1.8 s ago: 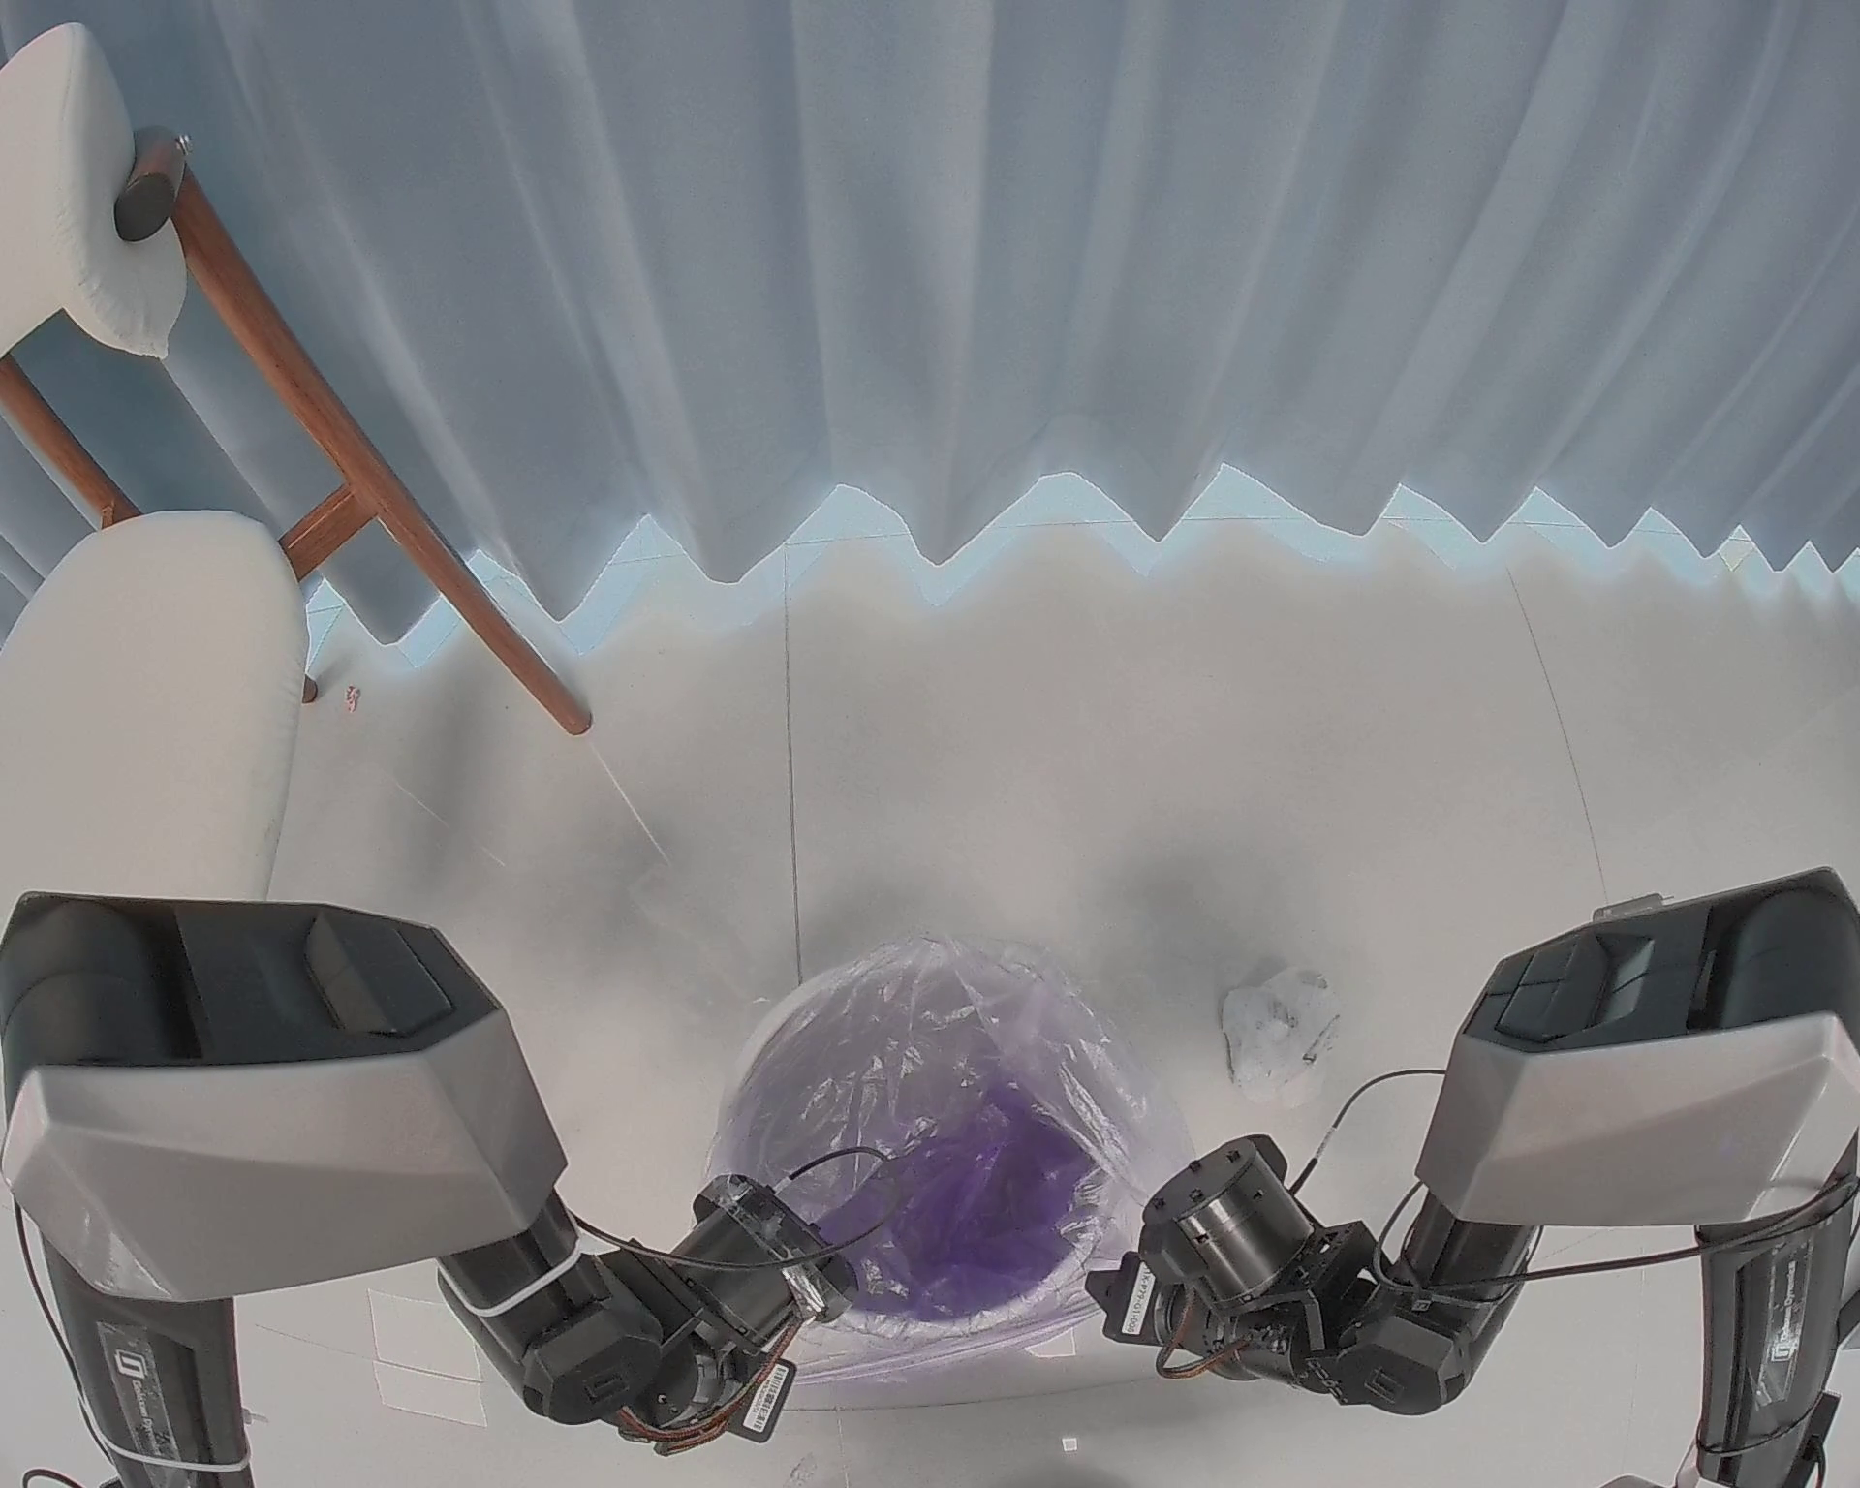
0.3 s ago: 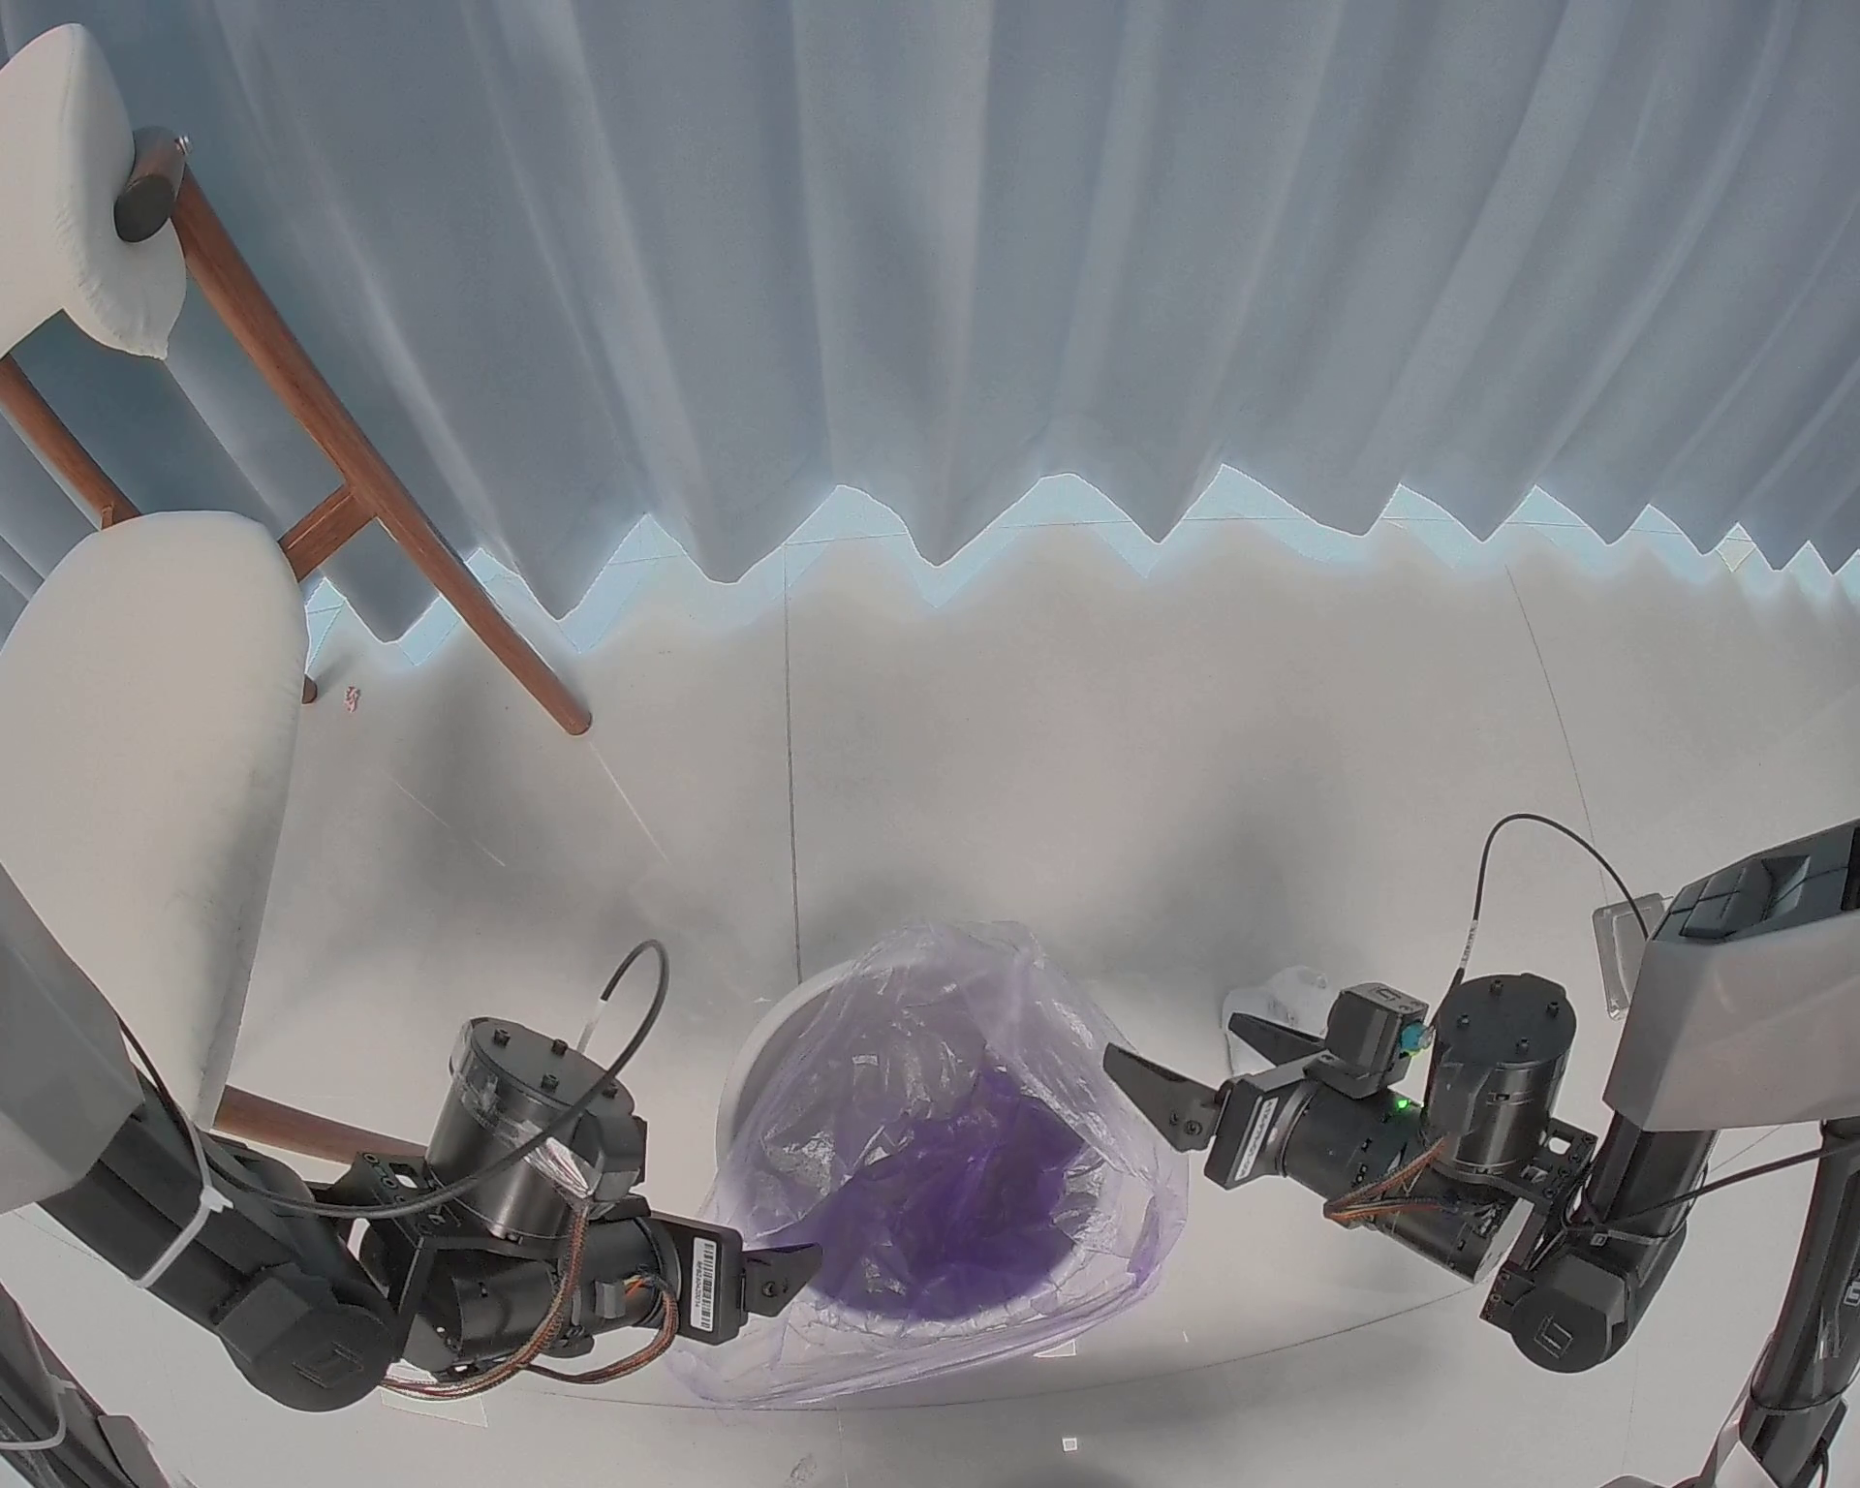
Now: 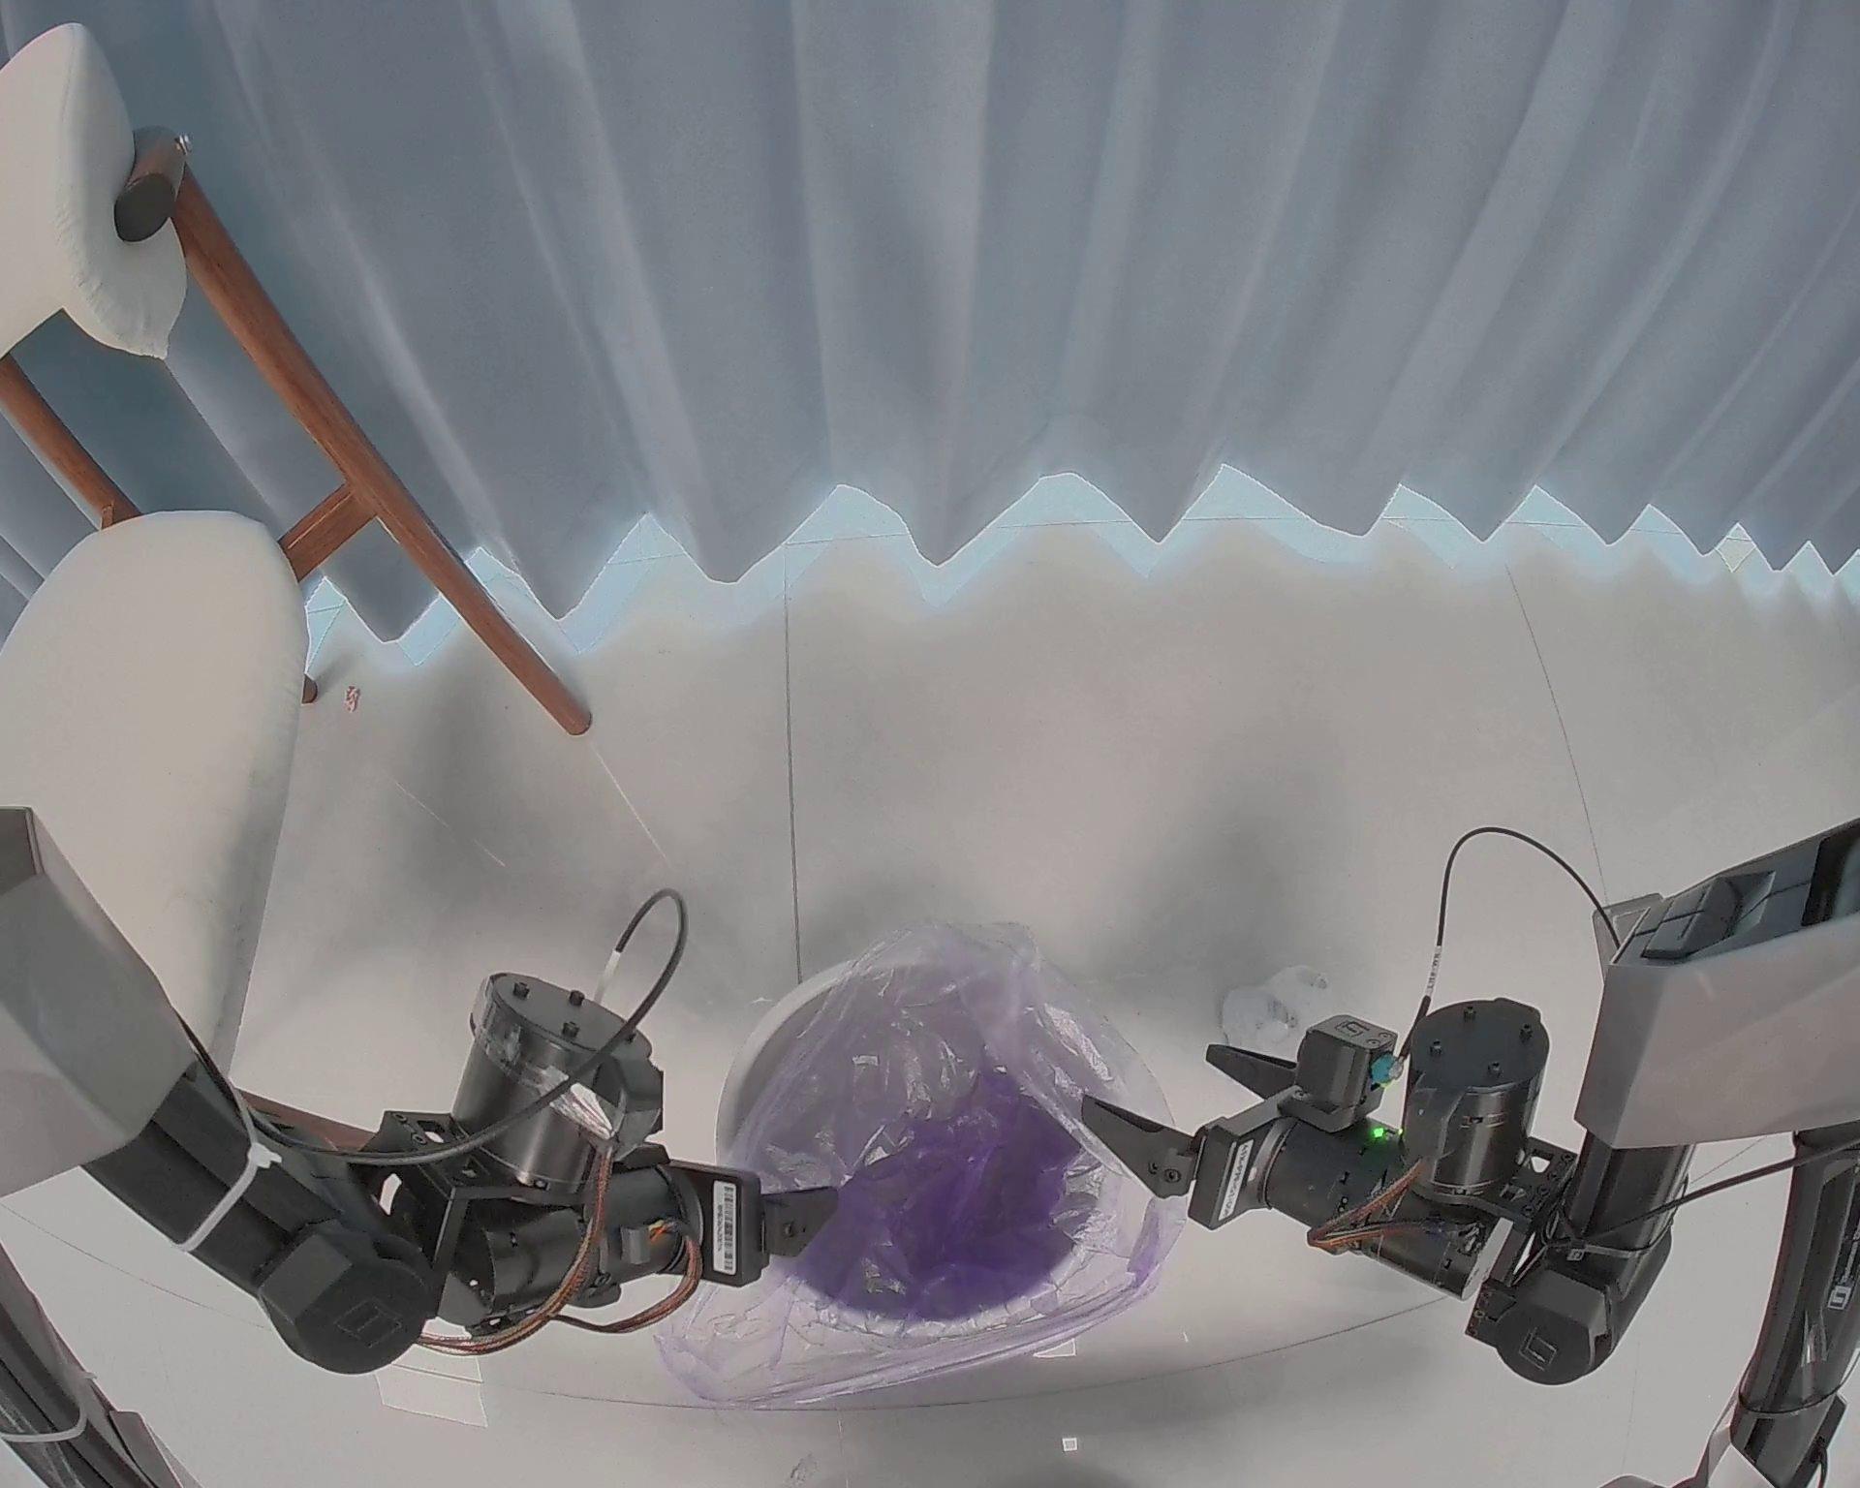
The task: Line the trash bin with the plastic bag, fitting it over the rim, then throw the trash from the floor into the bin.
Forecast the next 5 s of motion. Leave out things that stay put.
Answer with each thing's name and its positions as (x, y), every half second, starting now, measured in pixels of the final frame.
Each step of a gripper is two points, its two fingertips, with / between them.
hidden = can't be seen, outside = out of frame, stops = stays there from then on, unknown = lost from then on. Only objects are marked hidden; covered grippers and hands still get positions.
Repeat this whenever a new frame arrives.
purple plastic bag: (939, 1174) (933, 1174) (930, 1174) (931, 1171) (935, 1153) (936, 1130) (930, 1122) (926, 1118) (925, 1126) (927, 1152) (932, 1181)
robot's left gripper: (669, 1173)/(828, 1200) (751, 1117)/(905, 1158) (765, 1108)/(917, 1144) (791, 1106)/(887, 1127) (842, 1065)/(850, 1066) (745, 1007)/(753, 1007) (728, 1001)/(735, 1000) (709, 1030)/(715, 1029) (723, 1028)/(729, 1026) (711, 1082)/(717, 1080) (691, 1112)/(698, 1110)
robot's right gripper: (1097, 1112)/(1218, 1065) (1078, 1122)/(1199, 1073) (1052, 1146)/(1175, 1086) (1063, 1143)/(1161, 1097) (1129, 1042)/(1136, 1041) (1132, 955)/(1137, 957) (1133, 940)/(1138, 942) (1107, 959)/(1112, 961) (1108, 899)/(1112, 902) (1112, 985)/(1117, 988) (1144, 1028)/(1150, 1032)

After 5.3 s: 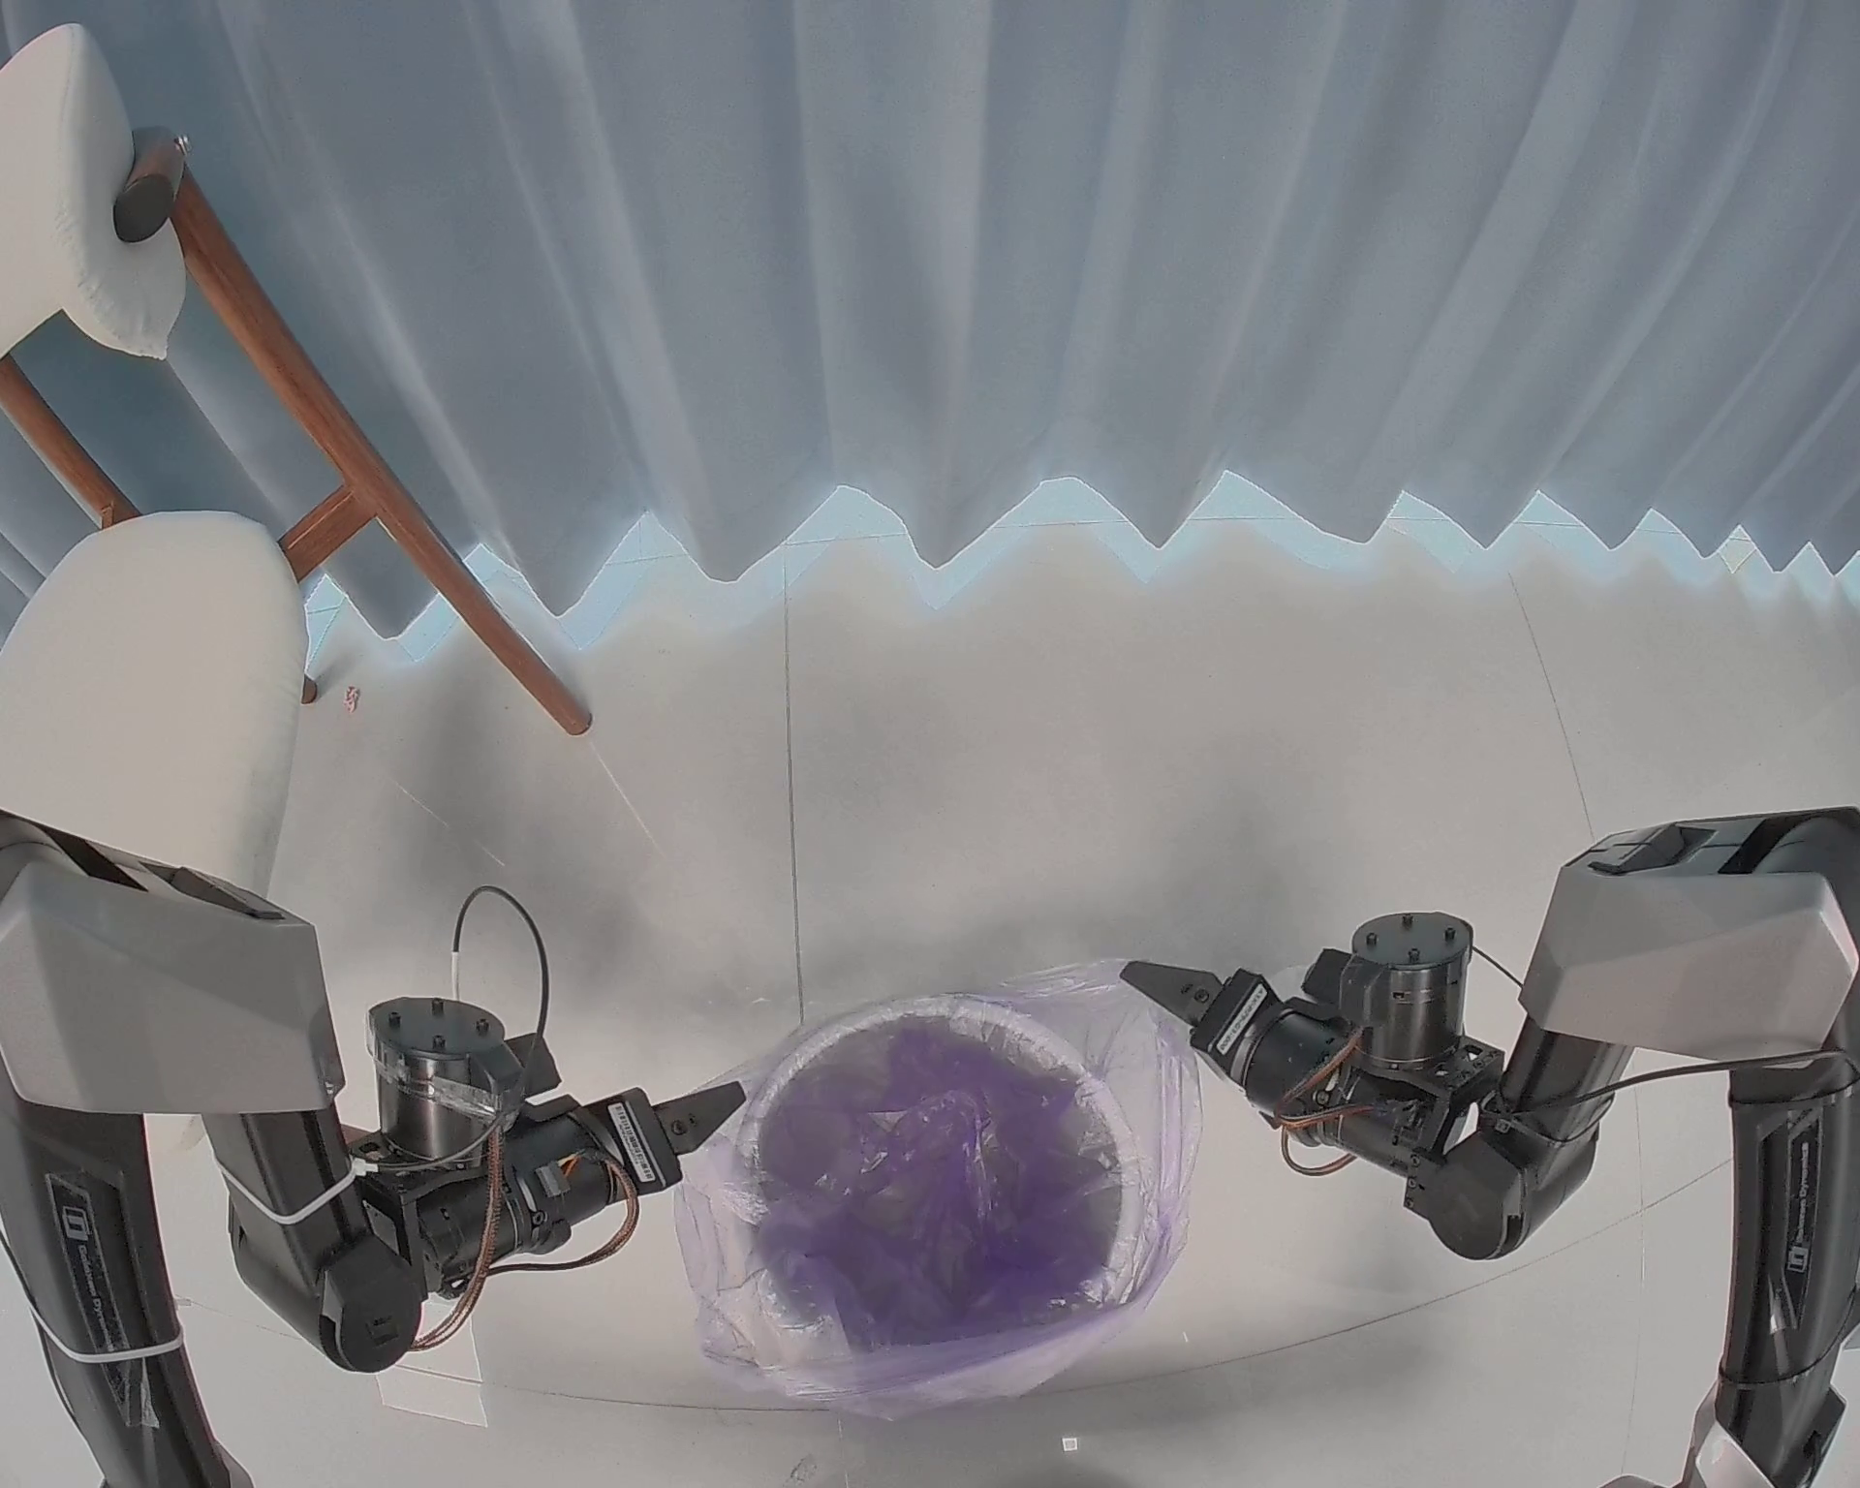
purple plastic bag: (936, 1186) (933, 1183) (928, 1098) (927, 1074) (927, 1067) (927, 1067) (925, 1070) (917, 1085) (908, 1101) (925, 1109) (928, 1117)
white round trash bin: (939, 1177) (939, 1177) (934, 1085) (933, 1059) (933, 1052) (933, 1052) (932, 1053) (930, 1056) stops
robot's left gripper: (640, 1127)/(735, 1098) (576, 1176)/(683, 1143) (627, 1153)/(735, 1106) (710, 1260)/(821, 1203) (758, 1341)/(847, 1252) (743, 1323)/(813, 1218) (768, 1255)/(777, 1239) (759, 1387)/(765, 1384) (744, 1379)/(751, 1379) (836, 1404)/(844, 1404) (892, 1439)/(899, 1440)
robot's right gripper: (1134, 978)/(1194, 1044) (1224, 1003)/(1269, 1097) (1325, 1009)/(1375, 1108) (1310, 1025)/(1368, 1122) (1301, 1040)/(1361, 1134) (1273, 1074)/(1341, 1162) (1265, 1082)/(1336, 1168) (1231, 1117)/(1310, 1195) (1132, 1167)/(1218, 1227) (1003, 1141)/(1114, 1200) (1005, 1156)/(1140, 1188)

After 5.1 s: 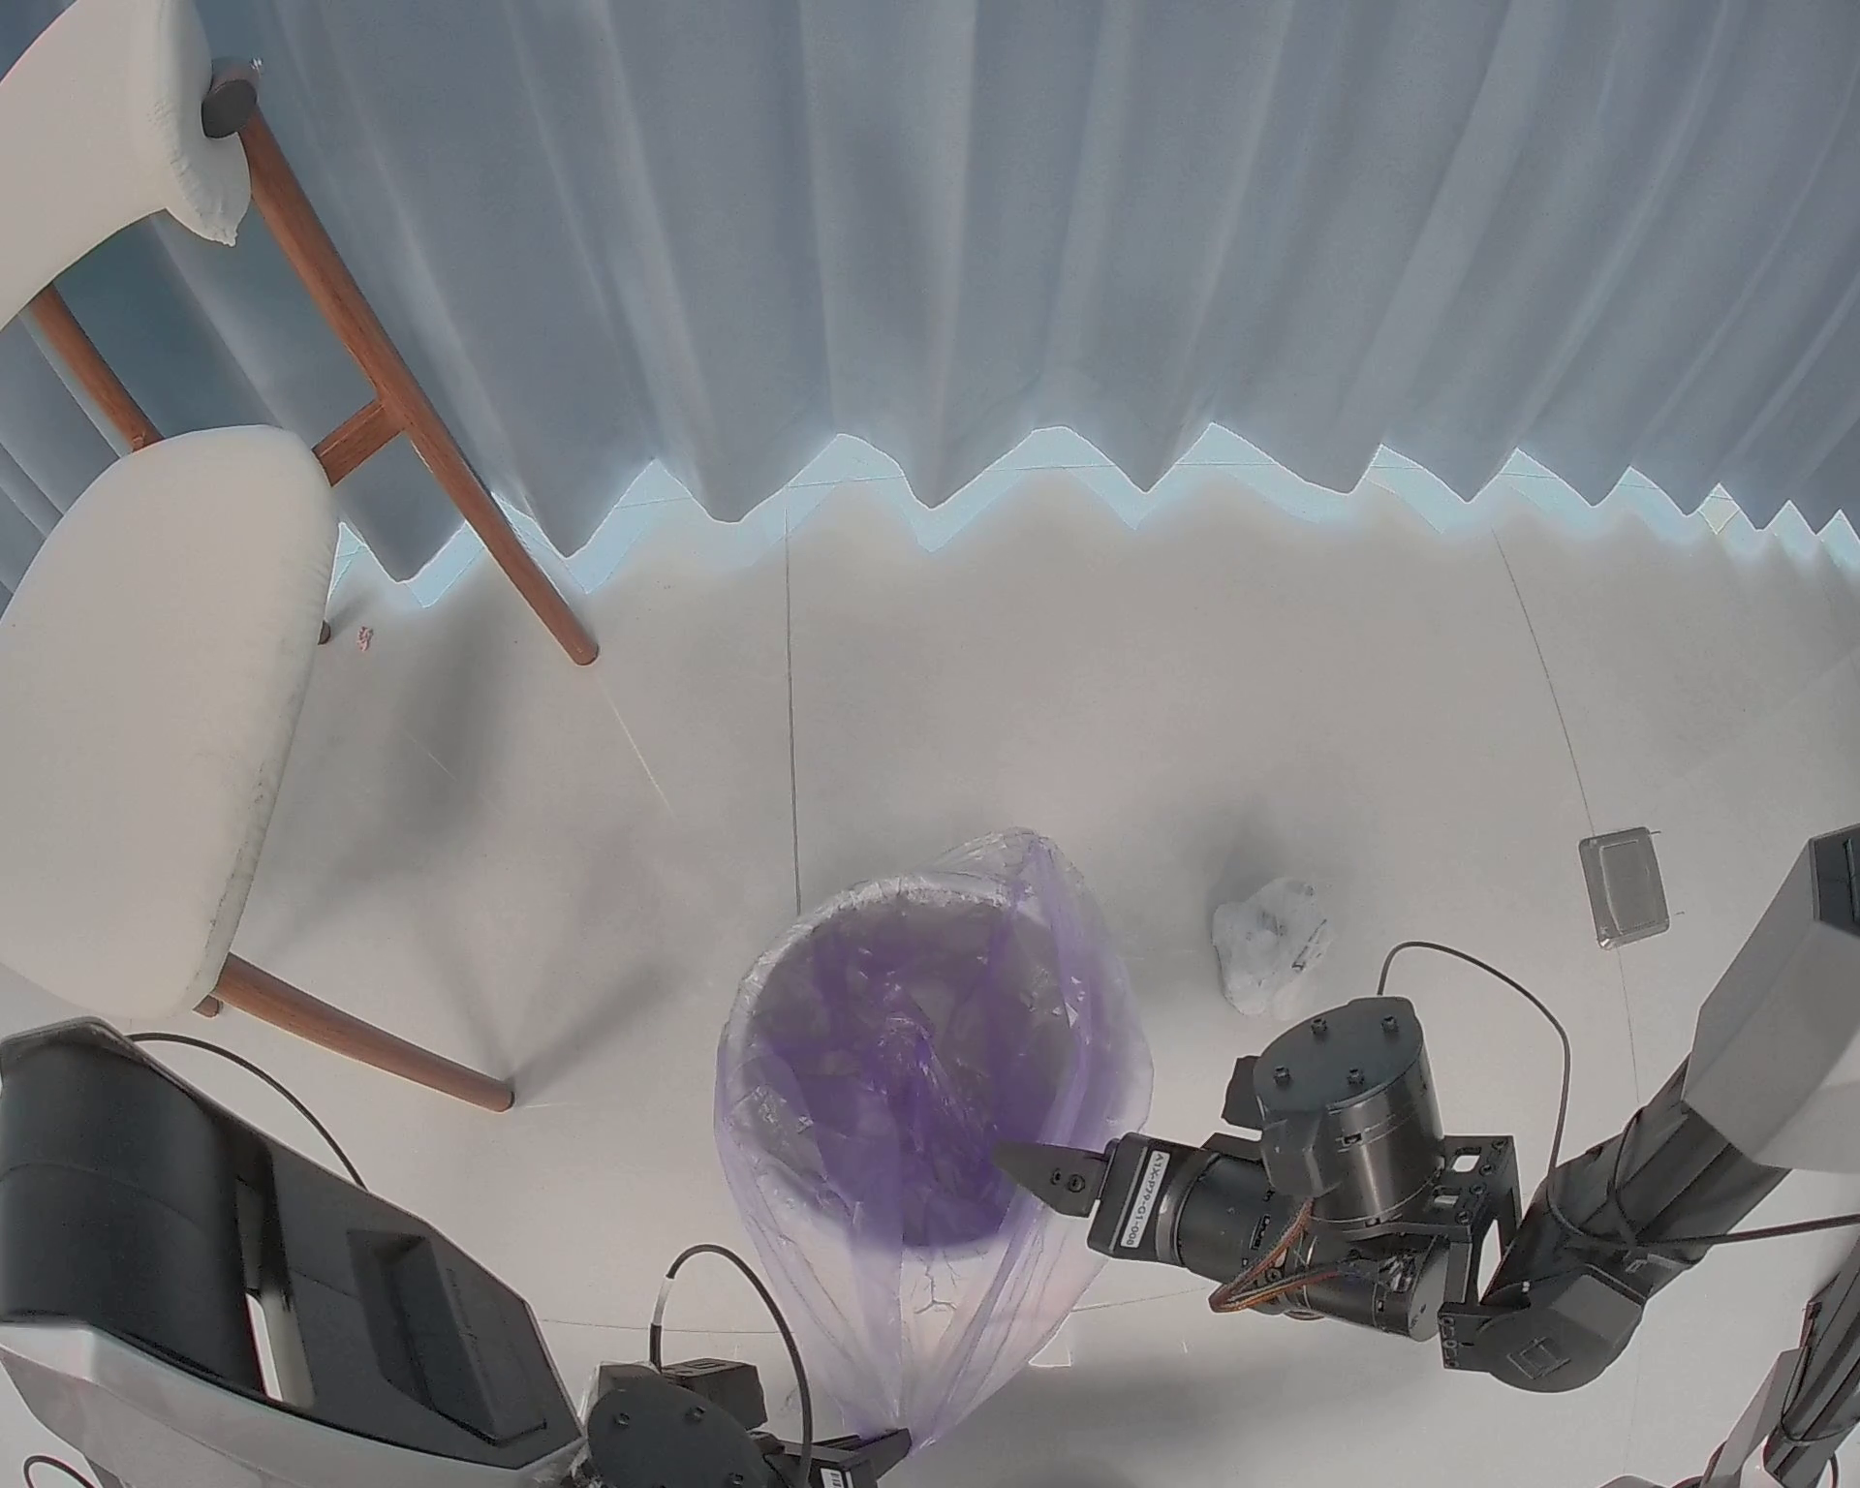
purple plastic bag: (927, 1119) (922, 1122) (927, 1121) (925, 1120) (928, 1111) (934, 1099) (940, 1087) (939, 1070) (932, 1067) (918, 1071) (918, 1075)
robot's left gripper: (894, 1441)/(901, 1442) (908, 1454)/(916, 1455) (920, 1444)/(927, 1445) (918, 1444)/(925, 1445) (904, 1434)/(912, 1435) (898, 1452)/(905, 1453) (889, 1418)/(897, 1418) (802, 1229)/(807, 1226) (796, 1235)/(800, 1231) (859, 1264)/(864, 1261) (795, 1309)/(887, 1230)
robot's right gripper: (1007, 1155)/(1143, 1182) (982, 1090)/(1122, 1120) (950, 1137)/(1096, 1149) (997, 1154)/(1067, 1157) (1116, 1116)/(1123, 1117) (1199, 1093)/(1206, 1095) (1169, 1100)/(1175, 1103) (1159, 1101)/(1165, 1103) (1120, 1097)/(1190, 1124) (1093, 1103)/(1198, 1141) (1095, 1107)/(1199, 1143)

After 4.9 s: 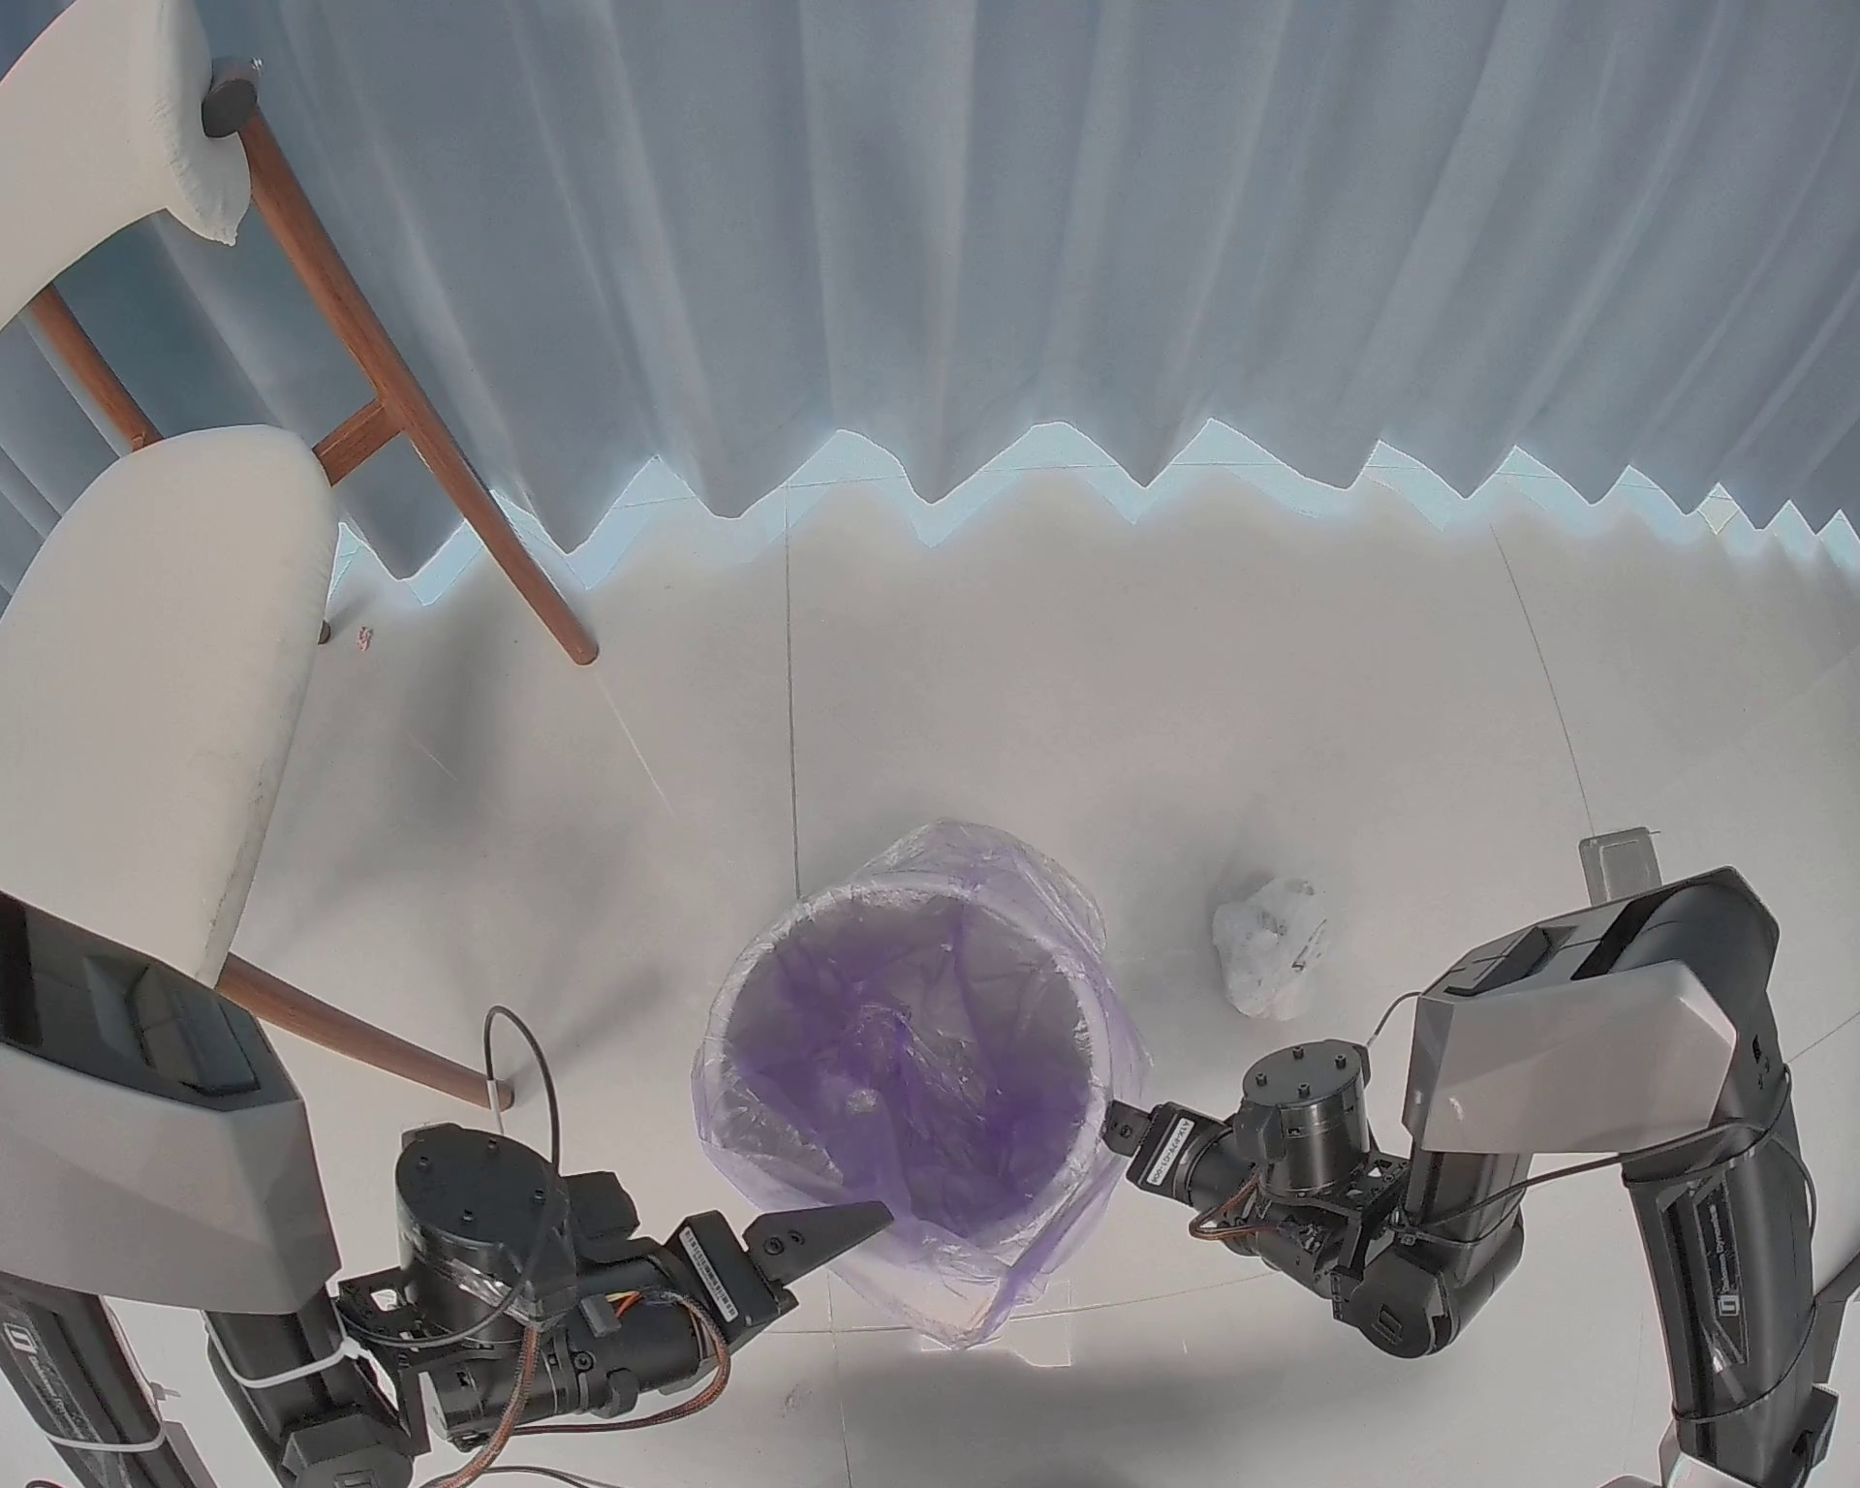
robot's left gripper: (792, 1300)/(882, 1222) (842, 1276)/(898, 1228) (792, 1380)/(799, 1379) (729, 1351)/(736, 1351) (752, 1290)/(759, 1290) (743, 1245)/(750, 1244) (722, 1264)/(779, 1256) (650, 1270)/(790, 1247) (500, 1062)/(599, 984) (335, 937)/(387, 828) (247, 975)/(287, 866)
robot's right gripper: (1094, 1105)/(1199, 1142) (1096, 1108)/(1200, 1145) (1100, 1106)/(1204, 1144) (1107, 1096)/(1211, 1135) (1110, 1094)/(1214, 1133) (1137, 1086)/(1234, 1140) (1139, 1076)/(1233, 1134) (1163, 1053)/(1255, 1115) (1286, 968)/(1356, 1047) (1550, 847)/(1584, 951) (1672, 806)/(1688, 932)

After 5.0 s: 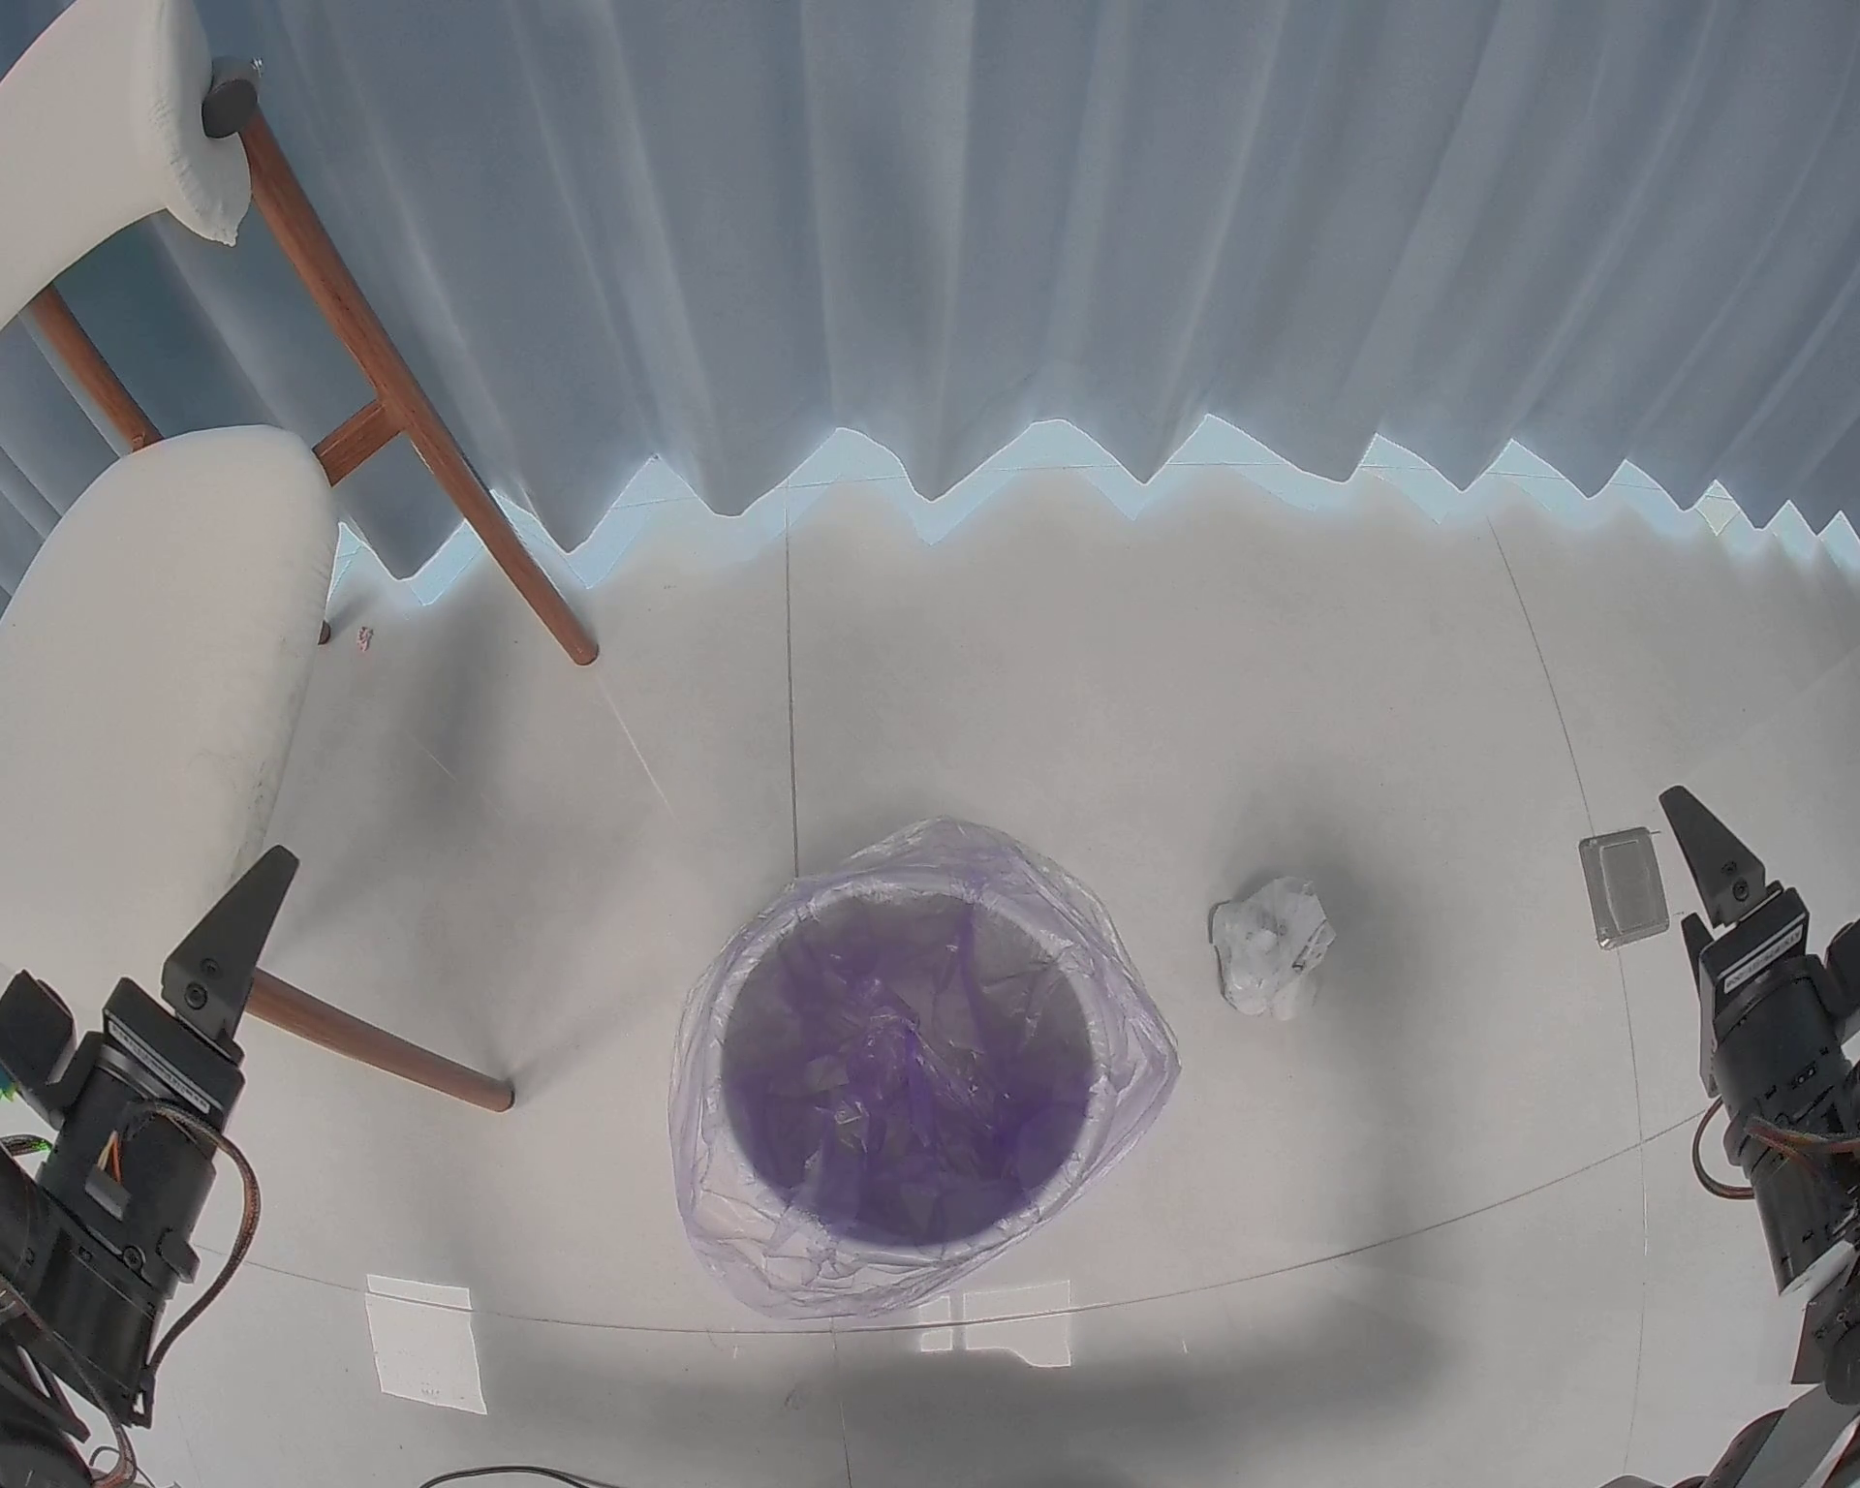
robot's left gripper: (247, 975)/(287, 866) (199, 982)/(235, 874) (326, 1031)/(379, 967) (470, 1217)/(511, 1131) (508, 1186)/(589, 1103) (566, 1205)/(657, 1132) (578, 1162)/(670, 1094) (607, 1157)/(702, 1094) (615, 1118)/(713, 1062) (618, 1082)/(719, 1023) (599, 1076)/(700, 1021)
robot's right gripper: (1672, 806)/(1688, 932) (1687, 827)/(1701, 956) (1682, 845)/(1682, 984) (1684, 863)/(1683, 1005) (1691, 863)/(1692, 1005) (1693, 870)/(1697, 1011) (1689, 881)/(1697, 1021) (1687, 883)/(1695, 1022) stops

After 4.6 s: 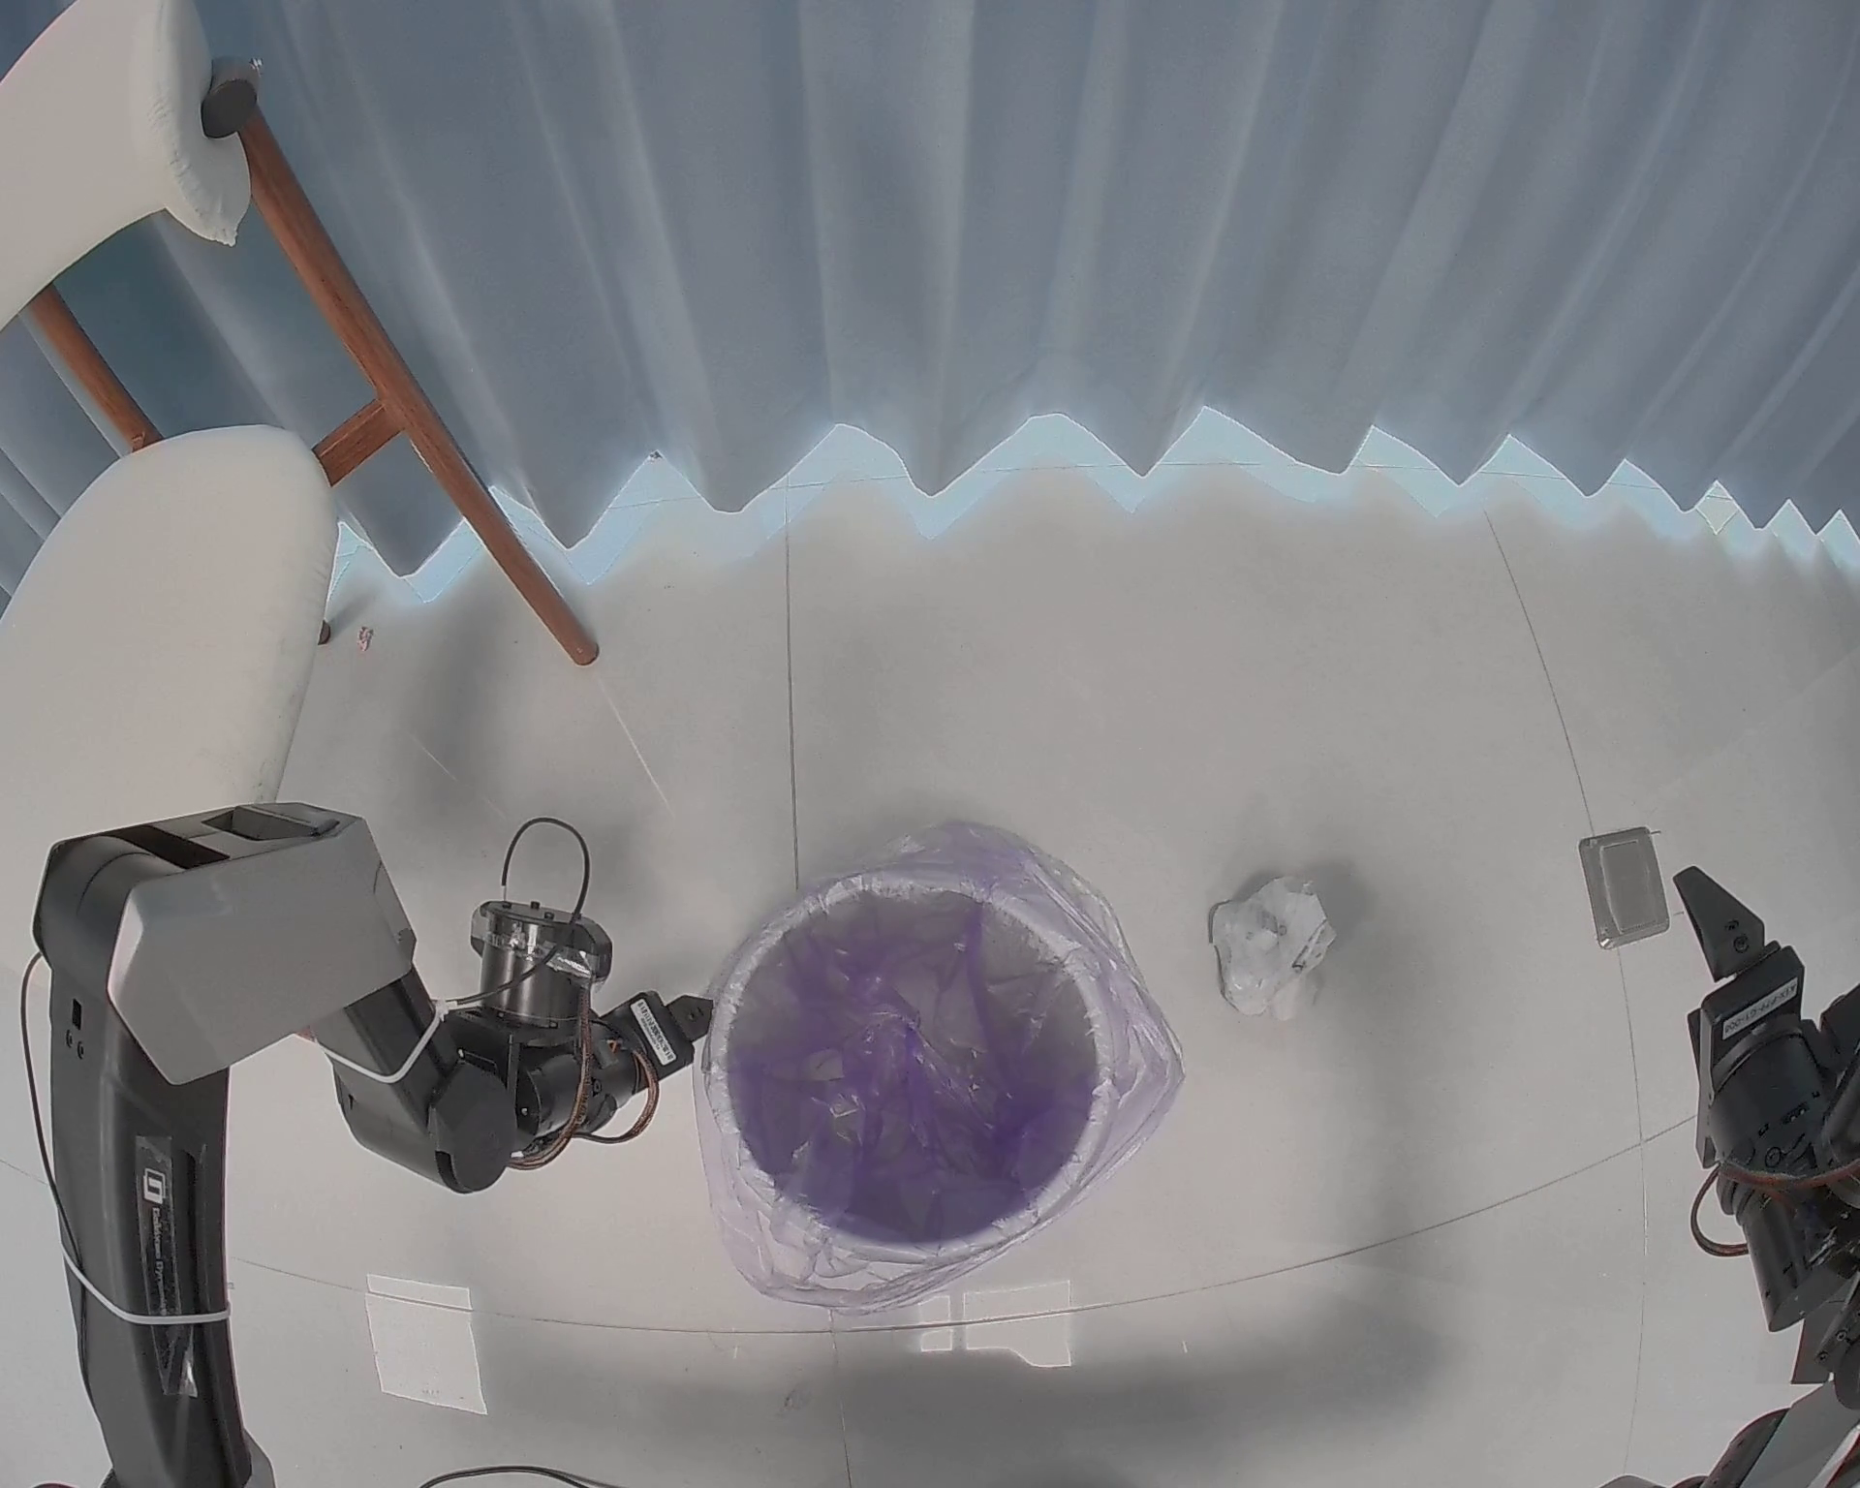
robot's left gripper: (613, 1076)/(714, 1017) (602, 1077)/(703, 1021) (571, 1084)/(673, 1017) (494, 985)/(585, 903) (358, 935)/(443, 865) (264, 897)/(344, 822) (277, 900)/(359, 827) (269, 900)/(352, 824) (278, 914)/(364, 841) (276, 922)/(363, 849) (272, 930)/(360, 856)
robot's right gripper: (1686, 885)/(1694, 1024) (1681, 897)/(1692, 1034) (1677, 898)/(1688, 1035) (1462, 1004)/(1511, 1092) (1258, 965)/(1347, 1023) (1176, 978)/(1272, 1019) (1132, 1002)/(1232, 1037) (1124, 976)/(1220, 1015) (1121, 993)/(1216, 1032) (1139, 983)/(1238, 1012) (1155, 951)/(1254, 977)

